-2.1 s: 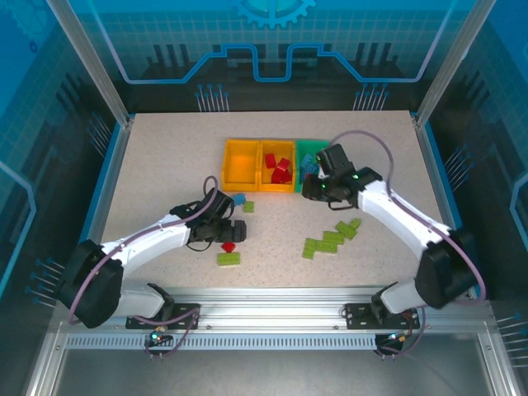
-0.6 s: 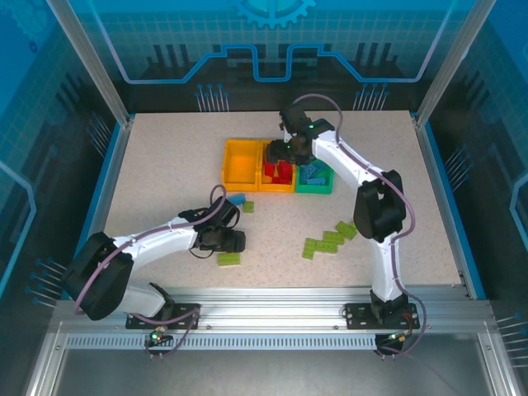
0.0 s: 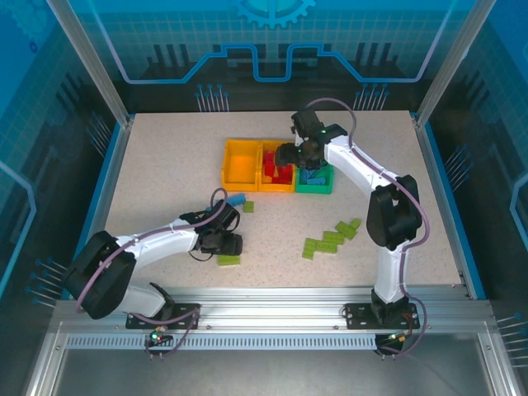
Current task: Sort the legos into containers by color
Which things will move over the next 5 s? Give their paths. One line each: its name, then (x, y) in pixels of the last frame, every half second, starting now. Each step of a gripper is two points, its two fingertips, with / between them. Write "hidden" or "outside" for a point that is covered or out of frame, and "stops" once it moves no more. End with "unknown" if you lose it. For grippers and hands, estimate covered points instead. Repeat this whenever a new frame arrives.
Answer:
small green lego brick: (356, 224) (356, 224) (356, 224) (356, 224) hidden hidden hidden hidden hidden (244, 170) (240, 171)
robot's left gripper: (217, 247)/(235, 248) (221, 246)/(232, 247) (253, 197)/(263, 198) (272, 159)/(281, 160) (262, 155)/(287, 156) (252, 162)/(279, 164) (239, 179)/(267, 181) (228, 203)/(255, 205) (221, 215)/(248, 216) (226, 218)/(253, 219) (237, 212)/(259, 212)
robot's right gripper: (280, 162)/(302, 164) (292, 165)/(314, 167) (311, 184)/(334, 186) (318, 206)/(342, 210) (332, 227)/(357, 236) (345, 223)/(365, 231) (351, 218)/(356, 220) (303, 177)/(308, 177) (256, 159)/(260, 159) (243, 159)/(253, 159) (254, 164)/(272, 164)

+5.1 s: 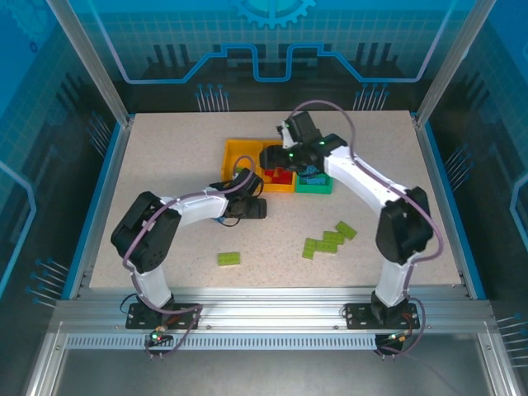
long green lego brick: (309, 248) (309, 248) (309, 248) (309, 248) (306, 247) (297, 243) hidden hidden (248, 175) stops
robot's left gripper: (239, 211)/(260, 211) (249, 210)/(257, 210) (252, 195)/(260, 196) (238, 160)/(247, 160) (230, 164)/(254, 163) (213, 179)/(242, 178) (198, 225)/(228, 223) (205, 251)/(234, 249) (211, 259)/(241, 257) (223, 257)/(239, 255) (222, 213)/(237, 211)
robot's right gripper: (263, 162)/(282, 164) (303, 171)/(323, 174) (310, 200)/(332, 203) (301, 244)/(324, 248) (297, 253)/(320, 256) (301, 253)/(309, 253) (261, 208)/(268, 207) (243, 168)/(250, 168) (233, 167)/(251, 167) (254, 176)/(275, 176) (307, 222)/(331, 224)

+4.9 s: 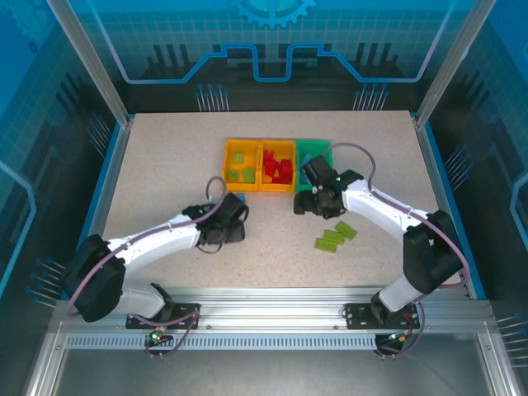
long green lego brick: (326, 245) (326, 245) (326, 245) (324, 245) hidden (261, 161) (250, 163) (242, 165) stops
robot's left gripper: (221, 234)/(236, 232) (230, 166)/(245, 165) (228, 167)/(245, 166) (223, 168)/(250, 165) (207, 188)/(235, 183) (197, 215)/(225, 209) (198, 220)/(226, 216) (201, 211)/(229, 214) (199, 213)/(225, 221) (204, 215)/(222, 221) (206, 210)/(222, 215)
robot's right gripper: (301, 208)/(323, 209) (312, 238)/(339, 242) (311, 242)/(338, 246) (315, 243)/(334, 246) (276, 209)/(293, 210) (246, 162)/(261, 165) (236, 154)/(252, 158) (233, 153)/(253, 158) (247, 151)/(268, 156) (273, 158)/(295, 163) (304, 158)/(327, 166)

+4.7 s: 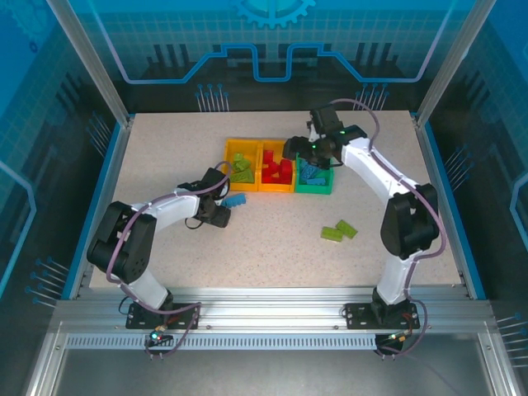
robot's left gripper: (205, 214)/(221, 219) (210, 208)/(226, 213) (250, 182)/(266, 187) (293, 166)/(307, 171) (303, 164)/(318, 170) (302, 164)/(324, 172) (289, 172)/(311, 181) (274, 191)/(297, 199) (268, 196)/(292, 204) (266, 196)/(289, 203) (231, 199)/(258, 199)
robot's right gripper: (287, 155)/(309, 162) (316, 164)/(339, 173) (335, 179)/(358, 189) (340, 203)/(362, 213) (340, 221)/(362, 234) (337, 224)/(359, 238) (338, 224)/(359, 238) (343, 229)/(358, 238) (339, 220)/(353, 227) (331, 215)/(345, 220) (289, 178)/(303, 180)

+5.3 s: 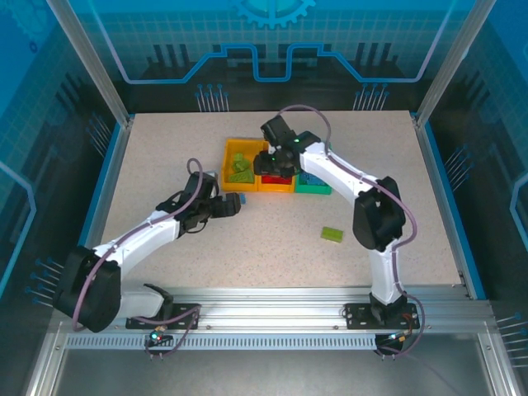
long green lego brick: (332, 234) (332, 234) (332, 234) (332, 234) (328, 232) (304, 207) (267, 168) (257, 165) (247, 161) (244, 162) (243, 163)
robot's left gripper: (207, 204)/(234, 201) (194, 216)/(221, 210) (194, 218)/(221, 213) (195, 222)/(222, 217) (194, 224)/(221, 219) (195, 224)/(221, 218) (194, 224)/(221, 218) (194, 225)/(221, 219) (196, 226)/(222, 220) (201, 220)/(227, 214) (206, 207)/(230, 206)
robot's right gripper: (259, 170)/(273, 170) (238, 165)/(252, 165) (253, 177)/(275, 175) (319, 228)/(346, 231) (320, 232)/(341, 235) (293, 201)/(310, 202) (255, 162)/(271, 165) (245, 154)/(260, 158) (237, 151)/(253, 156) (236, 152)/(255, 157) (243, 156)/(263, 161)

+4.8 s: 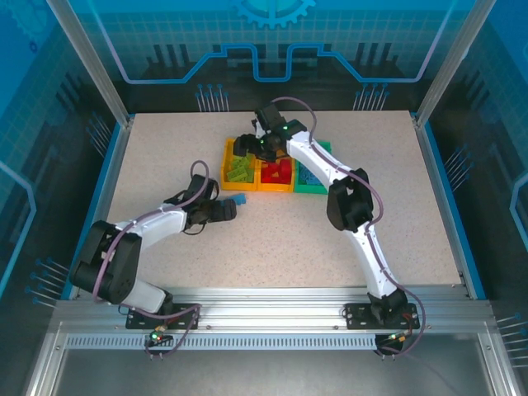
robot's left gripper: (204, 212)/(230, 210) (206, 207)/(227, 206) (209, 207)/(225, 206) (209, 207)/(226, 206) (213, 208)/(227, 207) (216, 208)/(224, 207) (218, 207)/(225, 207) (232, 207)/(239, 208) (254, 222)/(261, 223) (257, 222)/(272, 224) (231, 206)/(259, 207)
robot's right gripper: (236, 153)/(256, 158) (270, 154)/(291, 159) (318, 164)/(341, 168) (325, 172)/(348, 176) (329, 172)/(351, 176) (330, 171)/(353, 176) (330, 173)/(353, 177) (332, 177)/(354, 182) (331, 179)/(353, 184) (332, 186)/(355, 191) (292, 201)/(317, 200)

